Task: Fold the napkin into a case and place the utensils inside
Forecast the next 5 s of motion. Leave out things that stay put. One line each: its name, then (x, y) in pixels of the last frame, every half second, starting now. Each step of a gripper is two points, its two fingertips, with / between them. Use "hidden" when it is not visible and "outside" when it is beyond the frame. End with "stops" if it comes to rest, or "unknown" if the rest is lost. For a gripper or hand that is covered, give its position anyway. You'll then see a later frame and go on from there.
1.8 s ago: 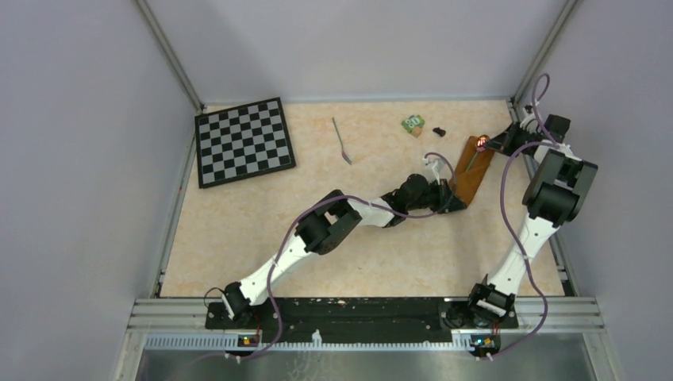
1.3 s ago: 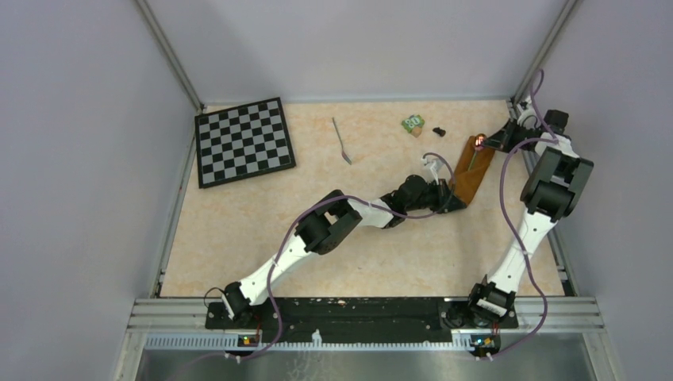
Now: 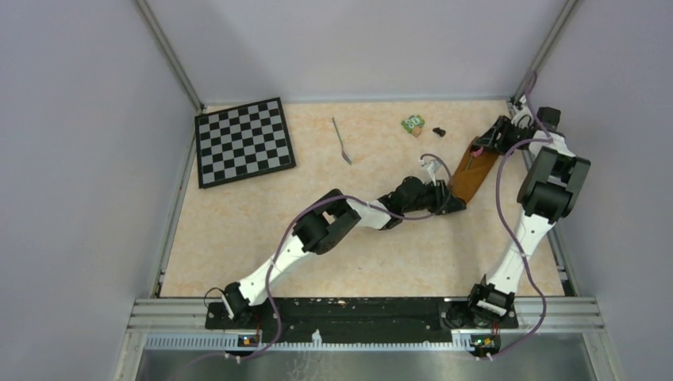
iridescent fork: (342, 141) (342, 141) (342, 141) (342, 141) (346, 150) (355, 170) (340, 213) (338, 225) (325, 209) (320, 193) (322, 184)
robot's left gripper: (461, 206)/(465, 207) (409, 236)/(423, 238) (331, 210)/(352, 214) (296, 212)/(323, 212) (285, 207)/(312, 205) (291, 202)/(317, 195) (313, 164)/(339, 169) (347, 229)/(351, 232) (346, 218)/(346, 218) (326, 189)/(326, 189) (332, 180)/(332, 180)
robot's right gripper: (474, 144)/(482, 149) (446, 130)/(469, 135) (365, 166)/(386, 163) (337, 157)/(350, 152) (352, 165)/(352, 165) (383, 174)/(383, 174) (369, 205)/(369, 205) (365, 216)/(365, 216) (366, 227)/(360, 202) (344, 172)/(359, 164) (335, 160)/(338, 162)

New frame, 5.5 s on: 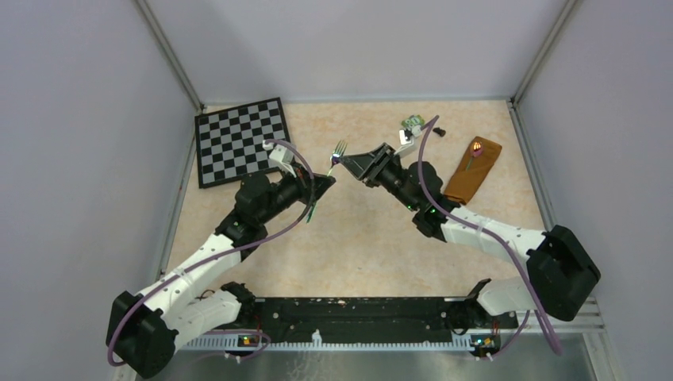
iridescent fork: (326, 181) (328, 180) (330, 181) (333, 180) (401, 154) (462, 142) (479, 145) (483, 150) (483, 157) (476, 166) (473, 171)
robot's left gripper: (334, 178)/(334, 178) (336, 177)/(336, 177) (339, 177)/(339, 177) (343, 178)/(343, 178) (344, 184)/(358, 183) (406, 204)/(416, 205) (440, 217)/(445, 217) (455, 218)/(458, 218) (458, 216)/(460, 215) (461, 214)/(462, 213) (463, 212)/(464, 212)
robot's right gripper: (341, 157)/(345, 158) (339, 156)/(341, 157) (344, 154)/(347, 155) (347, 151)/(347, 151) (408, 129)/(408, 129) (486, 118)/(486, 118) (504, 118)/(504, 118) (509, 124)/(509, 124) (497, 141)/(497, 141) (490, 151)/(490, 151) (487, 155)/(487, 155)

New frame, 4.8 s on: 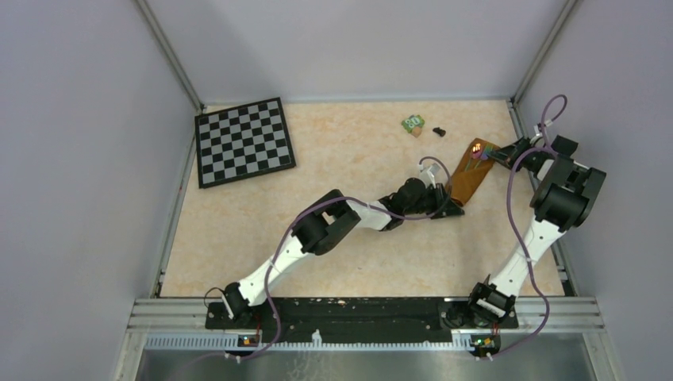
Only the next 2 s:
robot's left gripper: (462, 213)/(463, 212) (463, 211)/(465, 211) (463, 211)/(465, 211) (444, 227)/(450, 227) (391, 195)/(409, 203)
robot's right gripper: (487, 154)/(487, 154) (487, 157)/(487, 157) (487, 160)/(488, 162) (494, 149)/(509, 161) (415, 147)/(441, 144)

